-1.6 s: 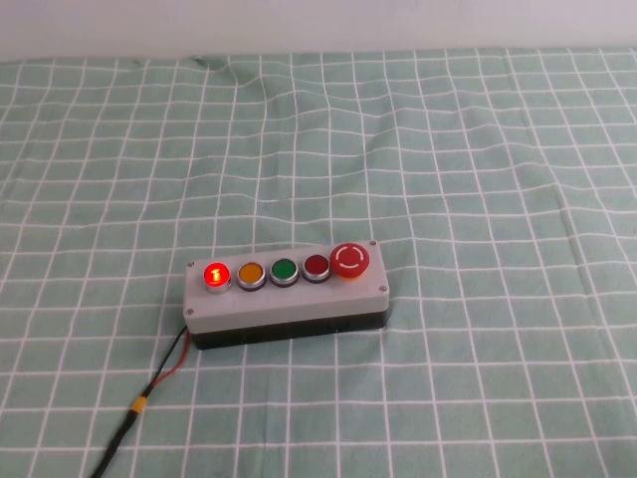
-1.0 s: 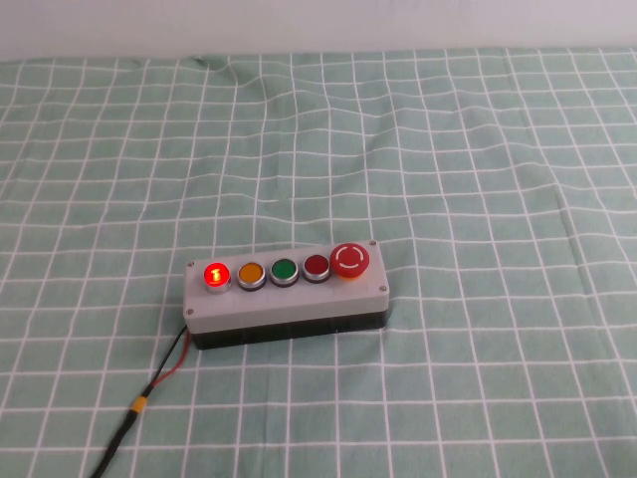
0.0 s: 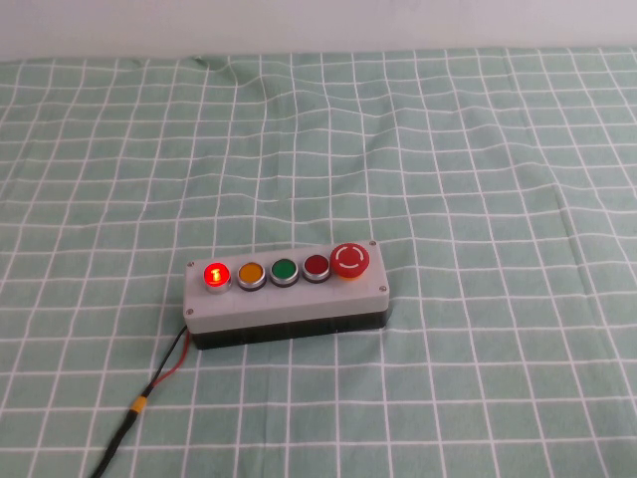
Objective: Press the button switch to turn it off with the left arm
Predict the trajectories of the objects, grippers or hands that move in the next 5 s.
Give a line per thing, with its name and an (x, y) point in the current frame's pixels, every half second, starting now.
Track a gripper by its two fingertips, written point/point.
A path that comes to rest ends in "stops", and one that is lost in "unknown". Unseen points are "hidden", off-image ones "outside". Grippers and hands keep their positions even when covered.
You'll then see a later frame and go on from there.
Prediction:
left gripper: outside outside outside outside outside outside (65, 283)/(60, 288) (176, 249)/(171, 252) (205, 265)/(200, 266) (213, 270)/(208, 271) (215, 275)/(210, 276)

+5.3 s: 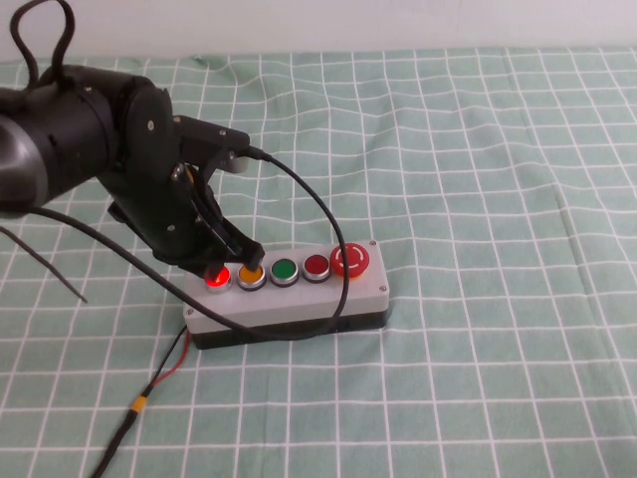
left gripper: (216, 276)/(211, 277) (133, 171)/(127, 174) outside outside outside outside outside outside outside outside outside

